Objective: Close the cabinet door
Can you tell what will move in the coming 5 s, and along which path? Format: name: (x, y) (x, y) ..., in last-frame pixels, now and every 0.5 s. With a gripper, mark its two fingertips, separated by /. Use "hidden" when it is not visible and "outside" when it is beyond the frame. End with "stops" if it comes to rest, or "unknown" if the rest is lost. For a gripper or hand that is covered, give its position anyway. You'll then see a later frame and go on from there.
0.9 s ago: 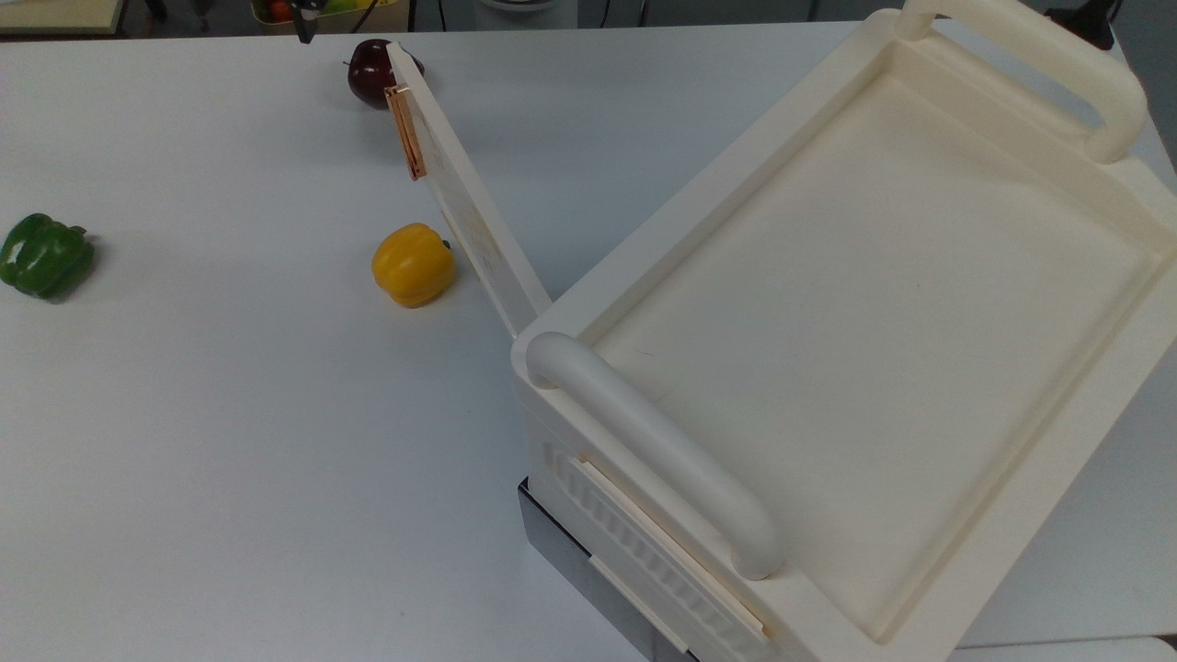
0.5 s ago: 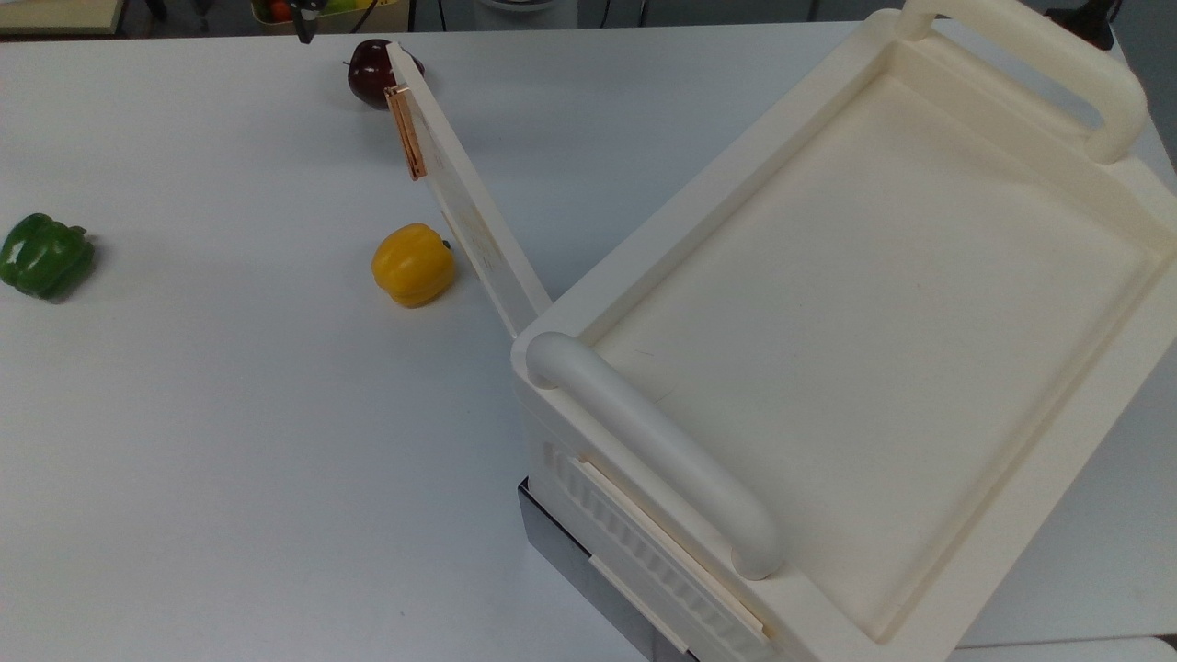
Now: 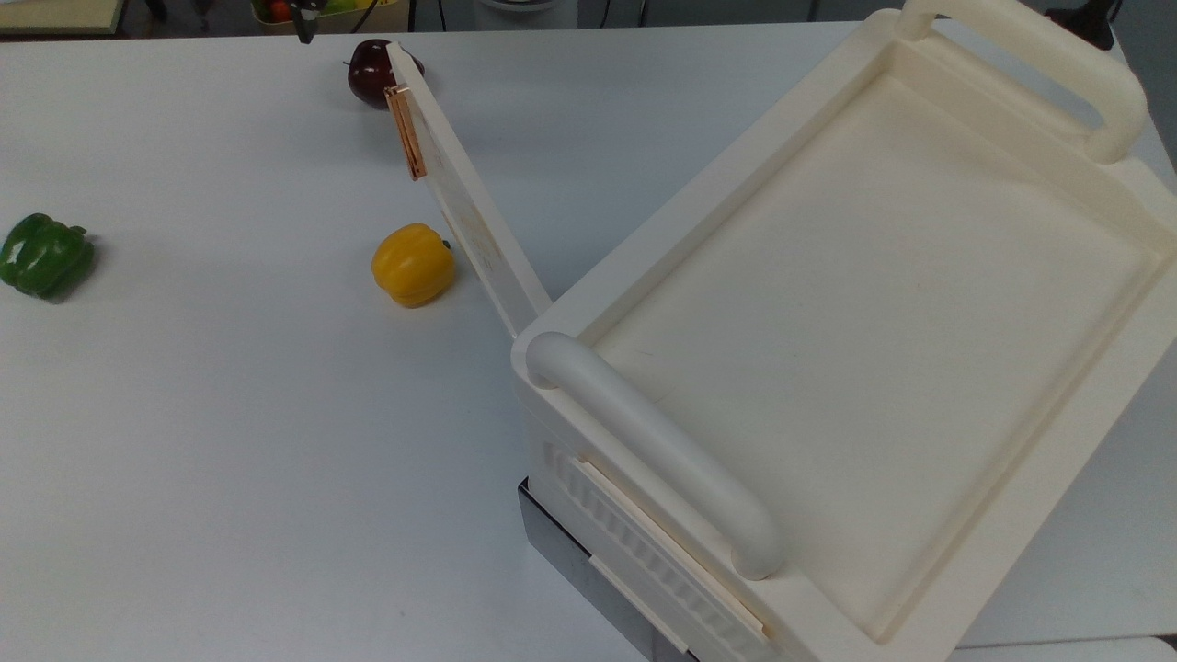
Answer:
gripper: (213, 30)/(307, 52) (213, 30)/(307, 52) (213, 30)/(307, 52) (213, 30)/(307, 52) (213, 30)/(307, 52) (213, 30)/(307, 52) (217, 28)/(310, 49) (250, 38)/(300, 47) (292, 55)/(293, 55) (274, 102)/(275, 102) (290, 247)/(291, 247)

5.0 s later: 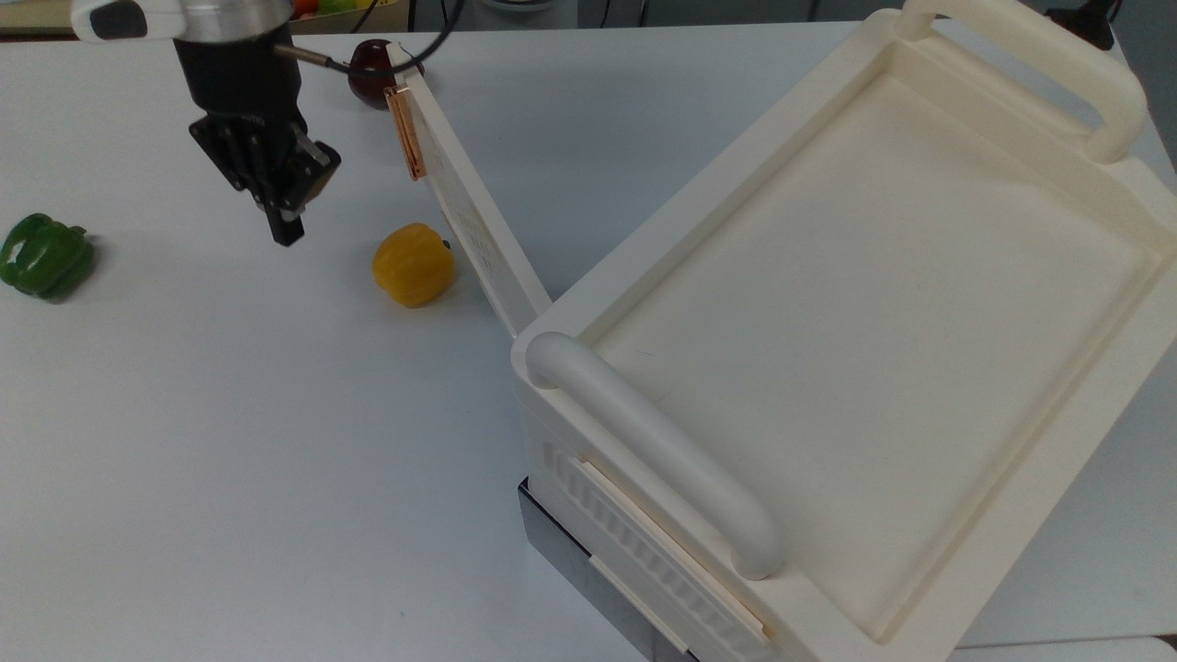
white cabinet door with copper handle: (471, 208) (499, 199) (553, 196) (644, 202) hidden hidden hidden hidden (690, 224) (683, 221) (675, 217)
gripper: (290, 244)/(291, 244) (352, 261)/(352, 262) (471, 236)/(474, 236) (607, 202)/(616, 202) (690, 183)/(704, 182) (716, 200)/(731, 199) (709, 206)/(723, 206) (576, 194)/(589, 196) (371, 101)/(407, 108) (268, 41)/(358, 59) (258, 17)/(349, 32)

